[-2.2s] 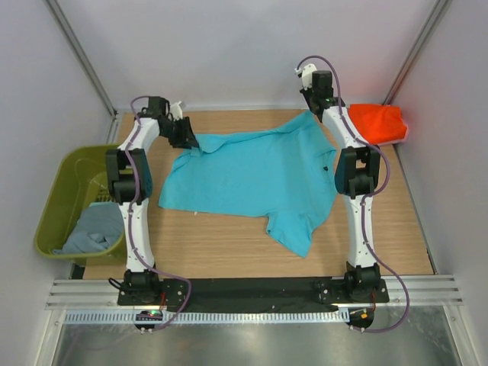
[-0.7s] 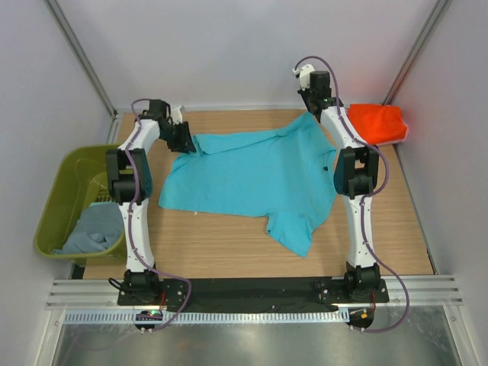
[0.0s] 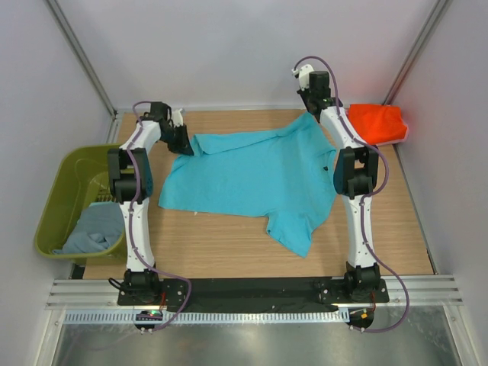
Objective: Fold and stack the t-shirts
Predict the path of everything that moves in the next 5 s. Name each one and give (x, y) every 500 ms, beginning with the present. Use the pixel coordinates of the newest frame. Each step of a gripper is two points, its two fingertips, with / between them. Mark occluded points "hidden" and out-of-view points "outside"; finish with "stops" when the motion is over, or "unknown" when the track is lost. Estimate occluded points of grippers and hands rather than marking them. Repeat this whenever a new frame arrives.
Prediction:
turquoise t-shirt: (264, 178) (264, 178) (262, 175) (260, 171) (309, 152) (349, 176) (345, 179) (345, 179) (346, 180) (333, 175) (258, 173)
robot's left gripper: (192, 154)/(194, 154) (189, 149)/(189, 149) (179, 118)/(179, 118) (174, 105)/(174, 105) (154, 84)/(154, 84) (157, 138)/(167, 142) (209, 133)/(220, 136) (273, 149)/(280, 149) (296, 168)/(300, 167) (172, 107)/(178, 103) (151, 108)/(162, 109)
robot's right gripper: (312, 102)/(312, 102) (313, 104)/(313, 104) (318, 96)/(318, 96) (323, 86)/(323, 86) (376, 52)/(377, 52) (386, 98)/(386, 98) (380, 113)/(380, 113) (388, 127)/(389, 127) (383, 149)/(383, 149) (301, 97)/(301, 97) (235, 97)/(235, 97)

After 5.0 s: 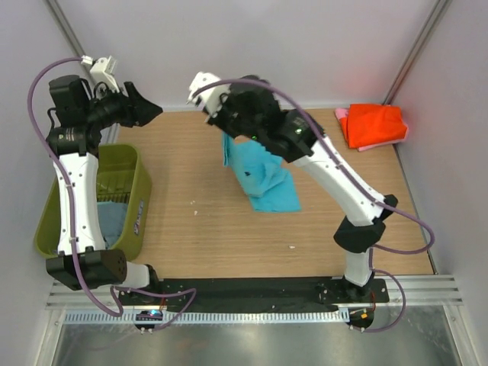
turquoise t-shirt: (261, 172) (236, 179) (238, 181) (240, 181) (240, 181) (240, 181) (242, 182) (242, 182) (242, 183) (243, 183) (246, 179)
robot's left gripper: (150, 107)/(162, 108) (177, 133)/(186, 133) (189, 175)/(195, 175) (191, 190)/(197, 189) (194, 188)/(200, 186) (195, 187)/(199, 186) (198, 189)/(201, 188) (196, 189)/(199, 188) (201, 192)/(202, 192) (200, 191)/(201, 190) (193, 168)/(193, 168)
robot's right gripper: (218, 114)/(218, 114) (308, 99)/(308, 99) (313, 119)/(313, 118) (311, 118)/(312, 117) (312, 119)/(312, 119) (313, 119)/(314, 119) (314, 119)/(314, 119) (315, 119)/(315, 119) (316, 119)/(316, 118) (317, 119)/(317, 118) (329, 115)/(329, 115)

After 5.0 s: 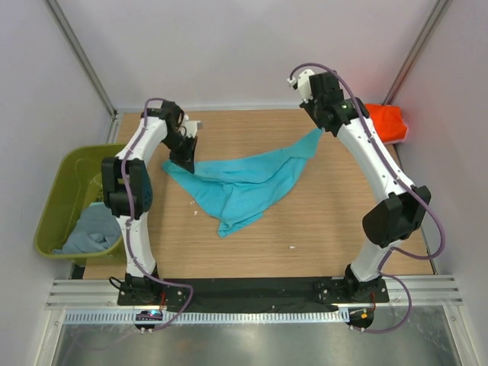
turquoise t-shirt: (244, 181) (267, 158) (288, 160) (306, 189) (279, 219) (265, 218) (262, 199) (260, 191) (251, 188) stops
robot's left gripper: (194, 172)/(194, 172) (172, 110)/(172, 110) (153, 101)/(153, 101) (125, 86)/(125, 86) (177, 142)/(177, 142) (193, 154)/(193, 154) (185, 132)/(185, 132) (180, 128)/(180, 128) (165, 123)/(165, 123) (169, 129)/(169, 129) (169, 148)/(169, 148)
robot's right gripper: (326, 116)/(327, 116) (386, 87)/(387, 87) (426, 92)/(427, 92) outside (361, 109)/(361, 109) (317, 126)/(317, 126) (314, 112)/(314, 112) (302, 110)/(303, 110) (294, 108)/(294, 108) (306, 113)/(306, 113) (310, 113)/(310, 113)

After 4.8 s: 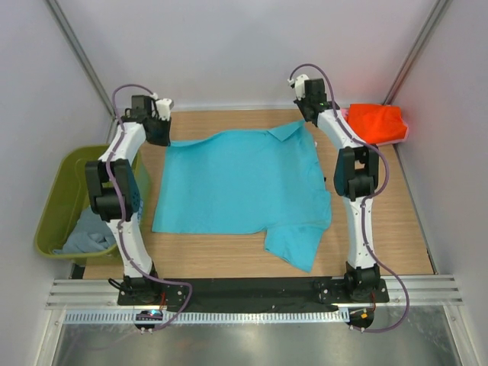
turquoise t-shirt: (249, 188) (248, 193) (248, 197) stops
robot's left gripper: (170, 144)/(170, 144) (167, 146)/(167, 146) (164, 149)/(164, 149) (166, 165)/(166, 165) (167, 168)/(167, 168) (170, 168)/(170, 168) stops
robot's right gripper: (310, 114)/(310, 113) (309, 125)/(309, 124) (313, 134)/(313, 134) (312, 162)/(312, 162) (298, 165)/(307, 156) (280, 183)/(285, 177) (281, 179)/(285, 173) (283, 177)/(286, 173) (284, 170)/(286, 167) (278, 175)/(280, 172) (279, 175)/(281, 172)

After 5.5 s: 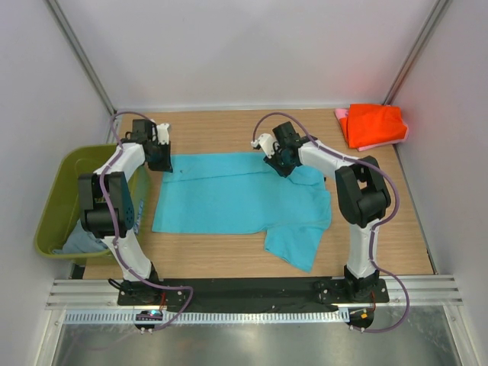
robot's left gripper: (172, 171)/(172, 171) (172, 170)/(172, 170) (172, 170)/(172, 170) (173, 169)/(173, 169) (177, 159)/(177, 159) (188, 168)/(188, 168) (188, 169)/(188, 169) (188, 169)/(188, 169) (187, 168)/(187, 168) (185, 165)/(185, 165) (190, 161)/(191, 161)
robot's right gripper: (280, 175)/(282, 172) (282, 176)/(283, 175) (283, 174)/(283, 174) (271, 182)/(272, 181) (286, 157)/(293, 153) (309, 136)/(315, 134) (302, 140)/(307, 139) (303, 148)/(304, 148) (313, 144)/(313, 144) (320, 143)/(320, 143) (318, 136)/(327, 134)

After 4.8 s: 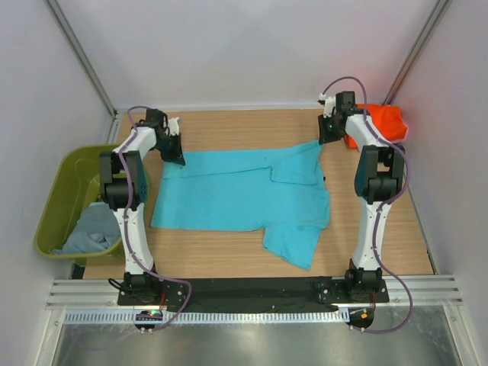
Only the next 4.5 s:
turquoise t-shirt: (249, 194) (249, 194) (249, 194) (251, 191) (258, 182) stops
robot's left gripper: (185, 164)/(185, 164) (199, 156)/(201, 156) (195, 184)/(197, 184) (199, 178)/(200, 178) (202, 177)/(204, 177) (205, 170)/(208, 170) (193, 154)/(212, 159) (189, 183)/(200, 168) (168, 162)/(190, 163) (157, 173)/(179, 175)
robot's right gripper: (321, 143)/(324, 142) (305, 130)/(314, 128) (301, 166)/(310, 165) (301, 171)/(309, 169) (309, 153)/(318, 152) (312, 153)/(322, 151) (312, 183)/(320, 172) (313, 233)/(312, 218) (313, 247)/(311, 233) (314, 252)/(310, 239)

